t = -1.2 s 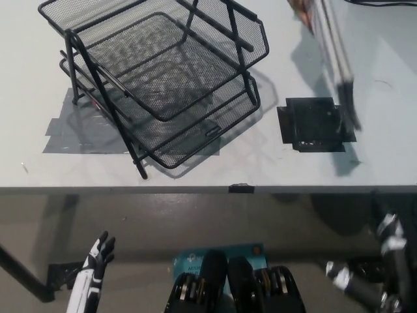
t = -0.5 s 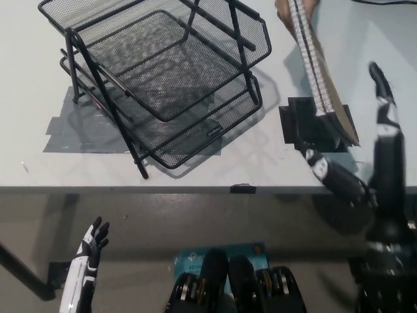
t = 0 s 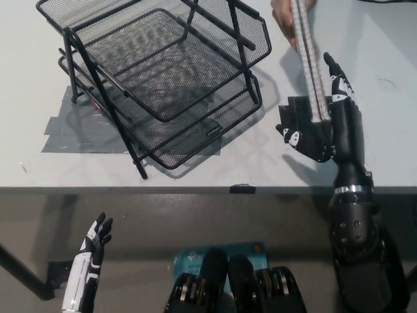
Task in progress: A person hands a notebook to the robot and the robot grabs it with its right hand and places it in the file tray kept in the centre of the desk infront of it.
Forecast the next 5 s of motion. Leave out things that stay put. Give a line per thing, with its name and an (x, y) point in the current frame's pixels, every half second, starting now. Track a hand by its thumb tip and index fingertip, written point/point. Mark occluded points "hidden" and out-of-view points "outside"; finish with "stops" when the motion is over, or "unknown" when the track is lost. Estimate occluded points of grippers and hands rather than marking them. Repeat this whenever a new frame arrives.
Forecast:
brown spiral notebook: (311, 59) (308, 56) (319, 42) (336, 26) (355, 0) (289, 7) (216, 35) (197, 65) (197, 61) (194, 35) (184, 19)
left robot hand: (104, 213)/(111, 218) (104, 213)/(112, 218) (103, 213)/(111, 218) (99, 213)/(107, 218) (98, 214)/(106, 219) (100, 214)/(108, 219) (101, 214)/(109, 220) (104, 216)/(114, 222) (107, 216)/(119, 225) (111, 216)/(125, 227) (114, 214)/(130, 228)
right robot hand: (278, 127)/(326, 53) (293, 110)/(333, 50) (308, 74)/(337, 64) (329, 46)/(355, 54) (356, 16)/(388, 10) (299, 39)/(323, 20) (261, 68)/(257, 39) (243, 90)/(229, 76) (235, 84)/(224, 73) (229, 54)/(219, 37) (225, 39)/(218, 19)
human hand: (311, 8)/(296, 49) (301, 12)/(289, 41) (302, 12)/(292, 35) (303, 7)/(291, 31) outside outside outside outside outside outside outside

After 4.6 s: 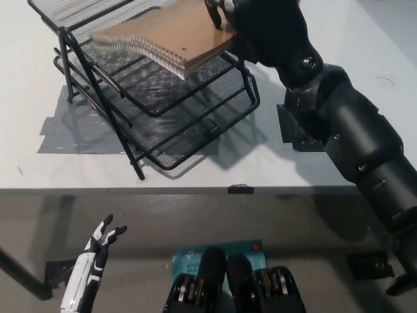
brown spiral notebook: (192, 27) (182, 16) (172, 49) (167, 75) (168, 81) (162, 67) (158, 65) (163, 80) (172, 84) (176, 86) (176, 88)
black mesh file tray: (147, 35) (147, 35) (142, 46) (139, 61) (141, 74) (141, 74) (146, 77) (149, 80) (152, 80) stops
left robot hand: (111, 215)/(126, 227) (115, 214)/(131, 229) (115, 211)/(133, 228) (116, 210)/(135, 228) (117, 210)/(136, 230) (119, 210)/(139, 231) (128, 215)/(143, 236) (134, 219)/(146, 242) (133, 218)/(145, 240) (127, 212)/(142, 231) (123, 209)/(136, 221)
right robot hand: (228, 46)/(218, 27) (225, 38)/(218, 16) (200, 83)/(189, 64) (186, 115)/(172, 97) (184, 114)/(170, 95) (175, 94)/(161, 72) (162, 91)/(134, 37) (160, 127)/(129, 57) (231, 123)/(220, 53) (326, 184)/(331, 111) (342, 233)/(359, 199)

